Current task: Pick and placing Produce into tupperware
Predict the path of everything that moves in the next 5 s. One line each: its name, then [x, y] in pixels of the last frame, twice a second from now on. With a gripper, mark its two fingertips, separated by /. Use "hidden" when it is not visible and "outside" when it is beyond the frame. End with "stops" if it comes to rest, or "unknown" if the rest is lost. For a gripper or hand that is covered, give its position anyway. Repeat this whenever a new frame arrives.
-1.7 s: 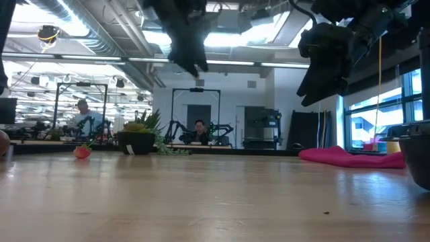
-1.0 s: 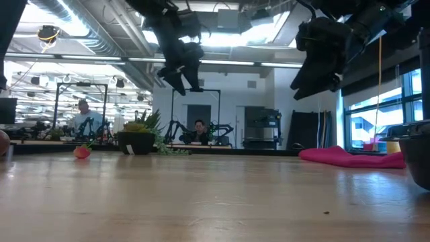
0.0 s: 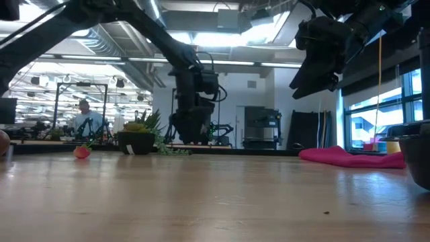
robot's left gripper: [187, 143]/[195, 143] [186, 148]/[194, 149] [186, 153]/[193, 154] [185, 155]/[191, 156] [185, 155]/[189, 156] [185, 155]/[188, 156] [186, 155]/[188, 156] [187, 151]/[188, 151] [211, 116]/[211, 114] [227, 74]/[226, 70] outside
robot's right gripper: [290, 88]/[293, 98] [292, 89]/[294, 99] [292, 90]/[294, 99] [292, 90]/[295, 100] [292, 90]/[295, 100] [292, 90]/[295, 100] [292, 90]/[295, 100] [292, 90]/[295, 100] [294, 92]/[296, 101] [308, 103]/[312, 112] [353, 121]/[358, 129]

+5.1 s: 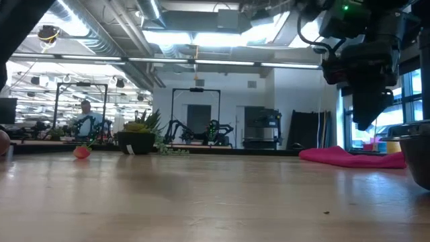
robot's left gripper: outside [270, 19]/[270, 19] outside outside outside outside [108, 8]/outside outside outside outside outside
robot's right gripper: [355, 122]/[360, 130] [363, 123]/[366, 130] [361, 121]/[364, 129] [360, 121]/[363, 128] [360, 120]/[362, 128] [343, 111]/[344, 121] [331, 103]/[330, 114] [331, 103]/[329, 114] [325, 98]/[323, 110] [317, 91]/[315, 104] [306, 80]/[305, 96]

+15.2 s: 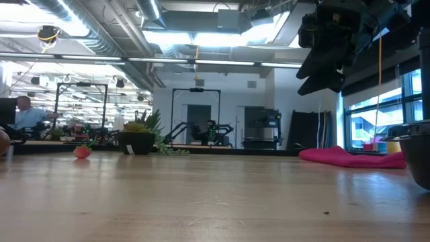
robot's left gripper: outside outside outside outside [332, 26]/[338, 14] [412, 69]/[423, 60] [428, 108]/outside [425, 106]/outside [247, 6]/outside outside [175, 21]/[178, 8]
robot's right gripper: [297, 78]/[298, 94] [297, 78]/[298, 94] [297, 78]/[298, 94] [297, 78]/[298, 94] [299, 80]/[300, 96] [317, 98]/[319, 110] [318, 98]/[320, 111] [318, 98]/[320, 111] [319, 99]/[320, 111] [320, 99]/[320, 111] [314, 98]/[314, 109]

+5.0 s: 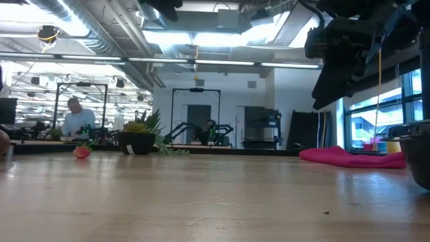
robot's left gripper: [175, 21]/[178, 8] [146, 44]/[155, 37] [100, 96]/[110, 99] [88, 132]/[99, 136] [90, 141]/[100, 144] [90, 141]/[98, 143] [92, 141]/[98, 143] [91, 141]/[98, 143] [82, 144]/[90, 148] [81, 150]/[88, 153] [82, 151]/[85, 152]
robot's right gripper: [314, 98]/[314, 109] [311, 96]/[312, 107] [302, 88]/[304, 101] stops

